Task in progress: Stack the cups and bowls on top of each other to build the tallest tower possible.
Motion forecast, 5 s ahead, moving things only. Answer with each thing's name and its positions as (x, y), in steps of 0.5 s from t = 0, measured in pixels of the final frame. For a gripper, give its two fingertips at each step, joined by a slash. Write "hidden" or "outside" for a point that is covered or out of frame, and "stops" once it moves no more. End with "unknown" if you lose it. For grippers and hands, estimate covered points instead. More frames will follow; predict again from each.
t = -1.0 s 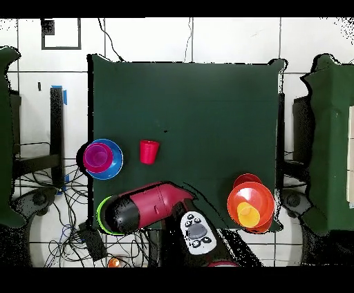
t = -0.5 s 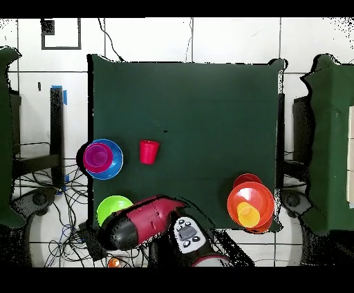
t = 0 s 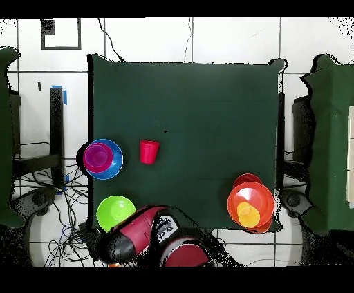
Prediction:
green bowl: (116, 215) (118, 217) (116, 215) (115, 215) (115, 215) (115, 215) (115, 215) (115, 215) (119, 215) (135, 218) (140, 220)
gripper: (126, 226)/(137, 224) (134, 230)/(144, 227) (143, 231)/(153, 228) (147, 227)/(156, 225) (150, 218)/(160, 218) (151, 214)/(162, 215) (139, 216)/(150, 216) (130, 217)/(140, 217) (134, 215)/(144, 214) (148, 214)/(154, 214) (155, 216)/(155, 216)

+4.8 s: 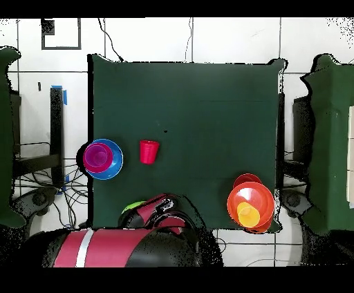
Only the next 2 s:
green bowl: (139, 221) (142, 220) (139, 219) (124, 239) (117, 236)
gripper: (154, 215)/(154, 215) (155, 215)/(155, 215) (160, 208)/(160, 208) (159, 197)/(169, 199) (150, 196)/(160, 198)

